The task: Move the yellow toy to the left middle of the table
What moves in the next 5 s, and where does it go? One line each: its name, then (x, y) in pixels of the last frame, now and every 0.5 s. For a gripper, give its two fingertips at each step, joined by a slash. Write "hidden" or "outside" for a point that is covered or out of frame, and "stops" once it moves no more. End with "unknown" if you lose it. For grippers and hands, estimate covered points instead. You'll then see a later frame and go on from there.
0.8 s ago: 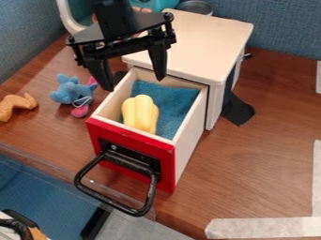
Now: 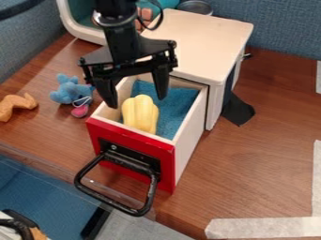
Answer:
yellow toy pepper: (140, 116) (140, 116) (140, 116) (140, 116) (142, 115) (137, 100) (119, 76) (95, 51) (78, 42) (58, 39) (45, 44)
black robot gripper: (114, 107)/(162, 99) (119, 118)/(164, 112) (120, 126)/(164, 124) (121, 131)/(162, 131) (123, 130)/(165, 128) (118, 115)/(162, 107) (102, 94)/(145, 80) (80, 69)/(120, 53) (66, 60)/(101, 43) (47, 57)/(78, 40) (36, 60)/(62, 44)

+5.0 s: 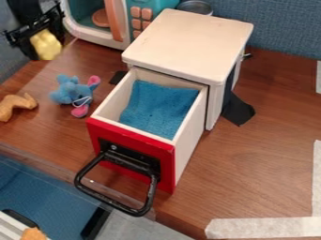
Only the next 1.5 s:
yellow toy pepper: (45, 44) (44, 60) (44, 67) (43, 70)
black robot gripper: (36, 60)/(62, 44) (34, 75)/(59, 59) (34, 82)/(59, 67) (31, 82)/(58, 67)

